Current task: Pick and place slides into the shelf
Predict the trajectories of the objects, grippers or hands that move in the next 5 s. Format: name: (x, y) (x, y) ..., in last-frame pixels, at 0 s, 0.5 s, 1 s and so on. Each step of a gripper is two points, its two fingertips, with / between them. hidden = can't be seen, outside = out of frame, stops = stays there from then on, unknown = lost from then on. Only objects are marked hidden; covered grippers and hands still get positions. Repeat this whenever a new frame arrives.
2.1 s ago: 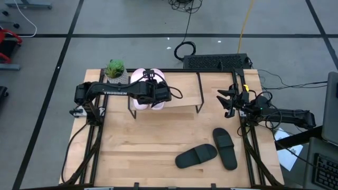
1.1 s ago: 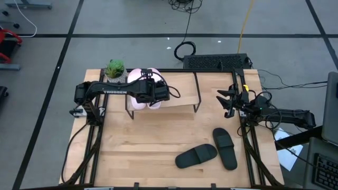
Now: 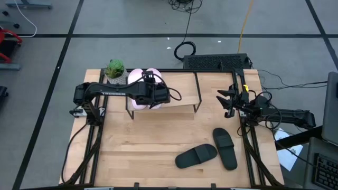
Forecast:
robot's left gripper: (153, 79)/(154, 84) (154, 83)/(155, 89) (149, 95)/(152, 102) (144, 112)/(146, 120) (134, 119)/(136, 128) (126, 123)/(128, 132) stops
robot's right gripper: (217, 96)/(218, 91) (217, 96)/(218, 91) (219, 107)/(218, 101) (240, 119)/(238, 112) (209, 134)/(207, 127) (194, 135)/(198, 129) (189, 154)/(194, 147) (184, 167)/(188, 162) (183, 172)/(187, 166) (192, 161)/(195, 156) (209, 154)/(210, 150)

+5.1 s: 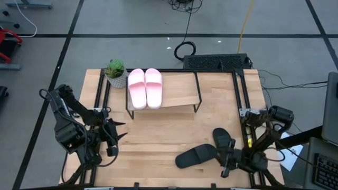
robot's right gripper: (210, 152)/(211, 149) (212, 152)/(213, 148) (204, 157)/(204, 154) (206, 166)/(206, 163) (210, 158)/(210, 155) (219, 143)/(219, 141) (223, 142)/(224, 140) (224, 149)/(225, 146) (224, 156)/(224, 152) (228, 169)/(229, 165) (228, 160)/(229, 157)

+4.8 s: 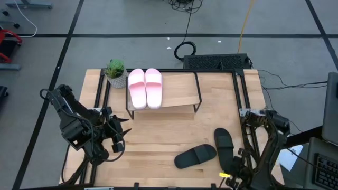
robot's right gripper: (229, 162)/(231, 158) (226, 159)/(227, 156) (227, 152)/(228, 149) (226, 151)/(228, 148) (227, 151)/(228, 148) (227, 149)/(229, 146) (228, 146)/(230, 143) (225, 144)/(227, 142) (224, 149)/(226, 146) (224, 146)/(225, 143) (225, 141)/(226, 139)

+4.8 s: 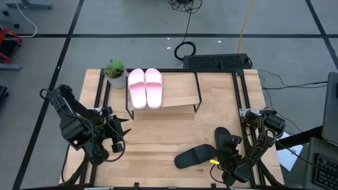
black slide: (224, 148) (224, 147) (224, 147) (223, 148) (209, 139) (190, 127) (176, 90) (178, 79) (183, 76) (183, 79) (187, 82)
robot's right gripper: (225, 143)/(226, 140) (225, 141)/(226, 138) (226, 139)/(227, 137) (227, 136)/(227, 136) (220, 135)/(220, 135) (193, 115)/(193, 115) (183, 71)/(183, 71) (183, 65)/(183, 65) (186, 65)/(186, 65) (184, 69)/(184, 69) (189, 71)/(189, 71)

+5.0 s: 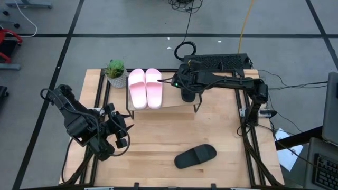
robot's left gripper: (131, 116)/(135, 124) (131, 116)/(135, 124) (131, 116)/(135, 124) (131, 116)/(135, 124) (131, 116)/(135, 124) (131, 116)/(135, 124) (131, 116)/(135, 124) (131, 116)/(135, 124) (131, 116)/(134, 124) (133, 119)/(136, 128) (159, 157)/(158, 166)
robot's right gripper: (189, 71)/(189, 71) (189, 73)/(189, 73) (191, 74)/(191, 74) (190, 74)/(190, 74) (189, 77)/(190, 75) (188, 80)/(189, 75) (188, 81)/(189, 76) (188, 82)/(189, 77) (187, 116)/(187, 111) (199, 155)/(199, 149) (201, 154)/(201, 148)

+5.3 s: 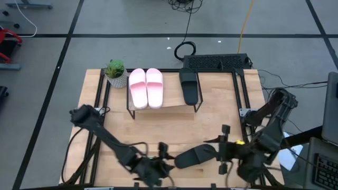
black slide: (195, 156) (195, 156) (195, 156) (195, 156) (198, 156) (200, 156) (200, 156) (200, 156) (200, 156) (201, 154) (201, 150)
robot's left gripper: (177, 158)/(176, 166) (191, 154)/(188, 160) (199, 156)/(196, 161) (198, 157)/(195, 162) (199, 153)/(197, 158) (200, 154)/(197, 159) (201, 154)/(199, 157) (202, 152)/(200, 155) (202, 152)/(201, 155) (203, 150)/(203, 151) (203, 139)/(203, 139)
robot's right gripper: (203, 149)/(204, 143) (205, 157)/(205, 150) (202, 154)/(202, 147) stops

